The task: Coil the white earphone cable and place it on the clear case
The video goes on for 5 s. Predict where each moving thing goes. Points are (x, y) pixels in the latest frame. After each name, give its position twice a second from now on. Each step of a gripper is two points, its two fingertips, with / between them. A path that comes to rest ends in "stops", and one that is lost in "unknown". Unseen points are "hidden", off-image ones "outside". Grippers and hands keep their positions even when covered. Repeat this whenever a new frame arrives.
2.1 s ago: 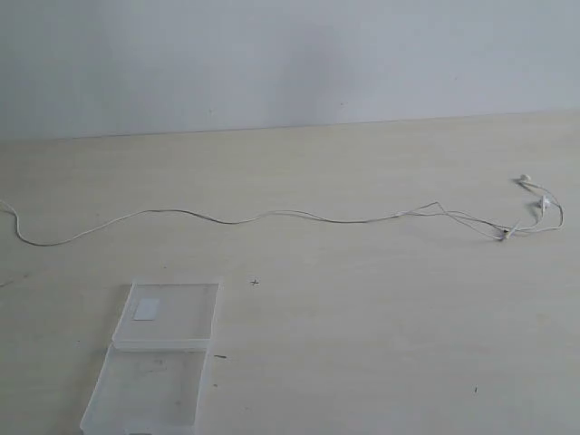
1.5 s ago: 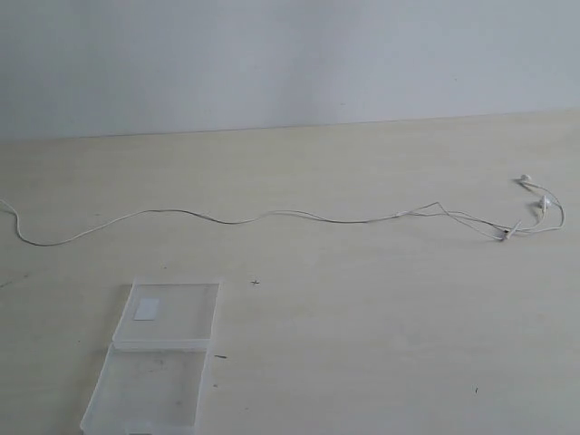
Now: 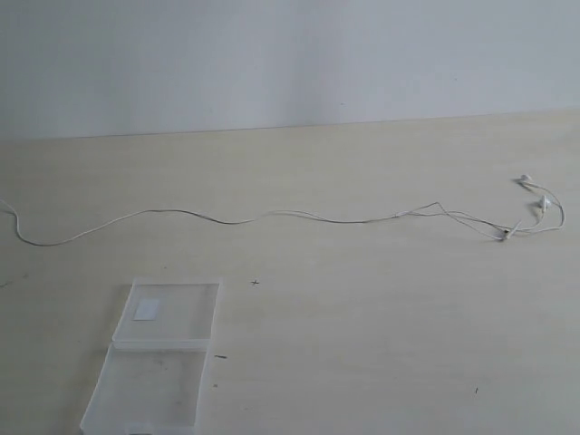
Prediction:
white earphone cable: (299, 214) (299, 214) (299, 214) (299, 214) (299, 214) (299, 215) (299, 216) (296, 177) (250, 130) (260, 122) (283, 127)
robot's right gripper: outside (356, 139)/(356, 139) (287, 185)/(289, 180) (285, 218)/(295, 199) (290, 215)/(301, 195) (290, 222)/(301, 204) (292, 214)/(293, 213) (290, 116)/(291, 115) outside outside outside

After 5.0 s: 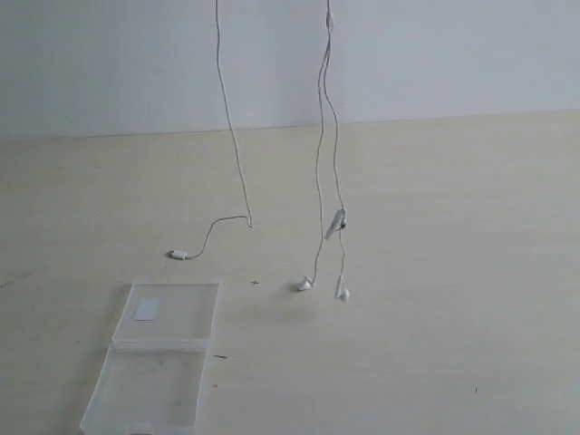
white earphone cable: (285, 127) (256, 125) (260, 111) (282, 106) (319, 146) (245, 111) (261, 108) (260, 112) (265, 111) (291, 123) (249, 103)
robot's left gripper: outside outside outside (69, 149)/(69, 149) (87, 123)/(87, 123) (146, 98)/(176, 122) (141, 71)/(180, 94) (233, 77)/(271, 105) (241, 79)/(284, 96) (272, 84)/(308, 102) (268, 61)/(307, 73)

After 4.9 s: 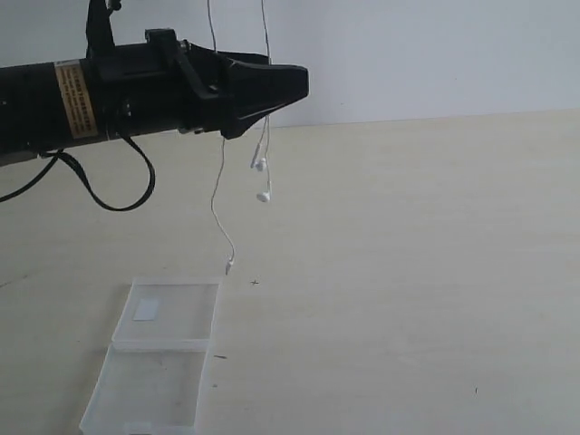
white earphone cable: (244, 101) (271, 109) (277, 121) (252, 119) (248, 127) (218, 114) (158, 106) (165, 131) (182, 127) stops
robot's left gripper: (272, 66)/(310, 80) (265, 51)/(306, 62) (310, 60)/(351, 75) (307, 71)/(308, 71) (270, 66)/(271, 66) (258, 55)/(258, 56) outside outside outside stops
robot's right gripper: outside outside outside outside outside outside outside (242, 192)/(243, 191) (281, 234)/(311, 210) (221, 189)/(258, 149) (176, 145)/(216, 108)

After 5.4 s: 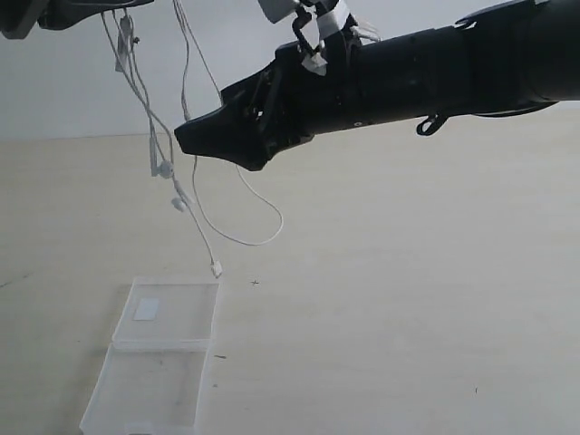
white earphone cable: (183, 125) (171, 118) (182, 122) (174, 116) (169, 118) (219, 107) (241, 106) (263, 104) (279, 113) (264, 138) (212, 182)
robot's left gripper: outside outside outside outside outside outside (164, 92)/(165, 92) (190, 129)/(203, 128) (187, 124)/(216, 122) (135, 80)/(165, 81) (52, 51)/(52, 51)
robot's right gripper: (178, 140)/(219, 103) (157, 125)/(196, 85) (102, 155)/(145, 108) (104, 106)/(141, 88) (131, 95)/(135, 94) (208, 81)/(210, 81) (267, 25)/(268, 24) (259, 22)/(260, 21) (265, 61)/(266, 60) (254, 106)/(255, 106) (196, 133)/(197, 133)

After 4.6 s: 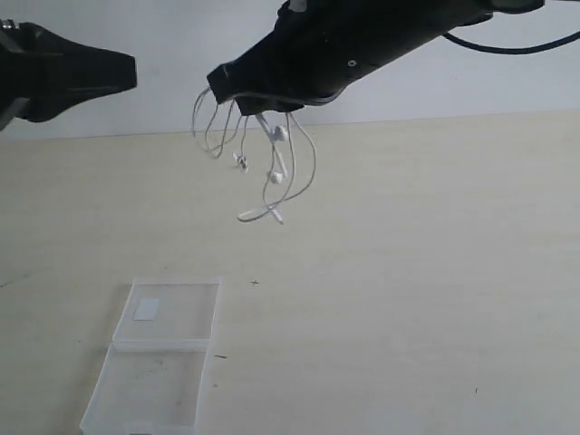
white earphone cable: (259, 143) (200, 192) (181, 252) (180, 317) (163, 377) (153, 373) (148, 367) (142, 362) stops
robot's left gripper: (123, 67)/(137, 68) (33, 74)/(34, 73) outside outside outside outside outside outside stops
robot's right gripper: (242, 105)/(243, 105) (175, 158)/(177, 158) (168, 219)/(170, 219) (163, 280)/(165, 280) (143, 347)/(145, 346) (107, 352)/(167, 333) (200, 257)/(210, 249) (432, 58)/(432, 58) outside outside outside

